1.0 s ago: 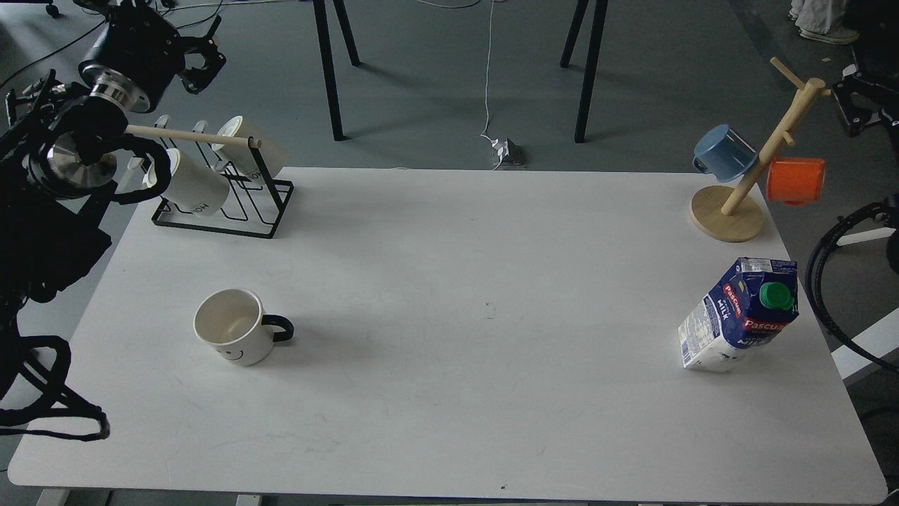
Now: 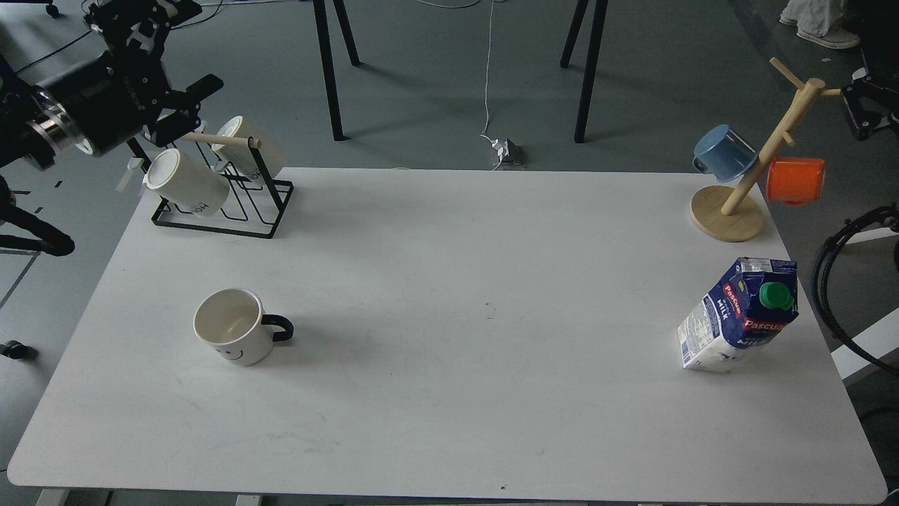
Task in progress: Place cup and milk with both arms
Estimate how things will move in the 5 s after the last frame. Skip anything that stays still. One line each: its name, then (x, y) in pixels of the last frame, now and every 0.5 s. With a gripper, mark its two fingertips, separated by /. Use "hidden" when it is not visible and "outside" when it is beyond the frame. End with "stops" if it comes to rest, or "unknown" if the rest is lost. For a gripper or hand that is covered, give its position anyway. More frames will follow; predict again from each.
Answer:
white smiley mug with black handle: (242, 326) (242, 326) (242, 326) (245, 326) (285, 312) (332, 274) (462, 285) (471, 315) (473, 324) stops
robot's left gripper: (205, 29)/(223, 93) (207, 206)/(174, 223) (214, 287)/(182, 283) (220, 312)/(204, 309) (217, 321)/(214, 320) (272, 264)/(270, 263) (437, 265)/(435, 263) (454, 303)/(449, 297) (458, 309)/(433, 288) (437, 121)/(403, 147) outside/(265, 54)
robot's right gripper: outside/(863, 47) outside/(875, 67) outside outside outside outside outside outside outside outside outside/(867, 350)

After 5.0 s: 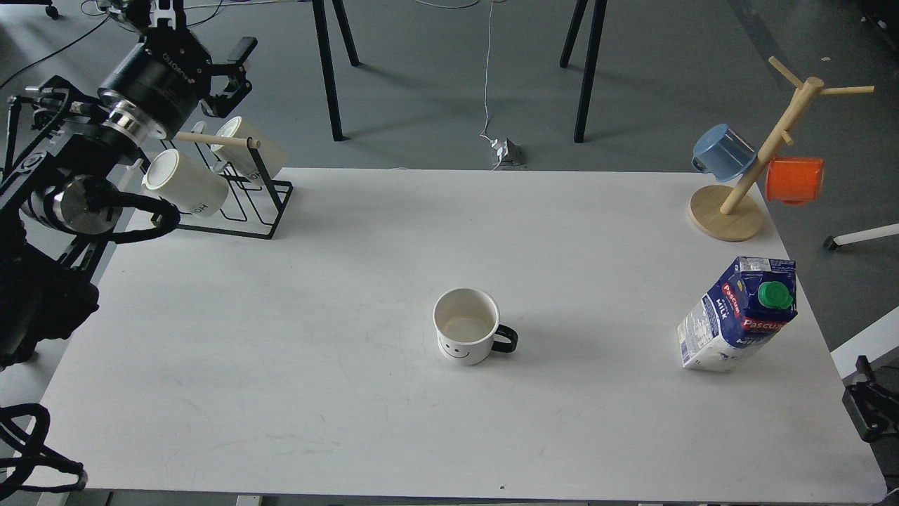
blue and white milk carton with green cap: (739, 315) (739, 315) (739, 315) (739, 315) (740, 315) (711, 310) (612, 294) (564, 289) (545, 296) stops
robot's left gripper: outside/(260, 52) (160, 59)/(226, 102) (165, 72)/(231, 113) (155, 77)/(221, 118) (143, 72)/(210, 113) (132, 74)/(200, 113) (99, 68)/(170, 110) stops
robot's right gripper: outside/(861, 353) (786, 381)/(717, 387) (785, 337)/(717, 342) (793, 328)/(727, 331) (784, 294)/(742, 296) (750, 287)/(715, 289) (636, 267)/(603, 274) (584, 259)/(552, 270) (566, 272)/(525, 289) (573, 279)/(518, 303) (575, 295)/(519, 318)

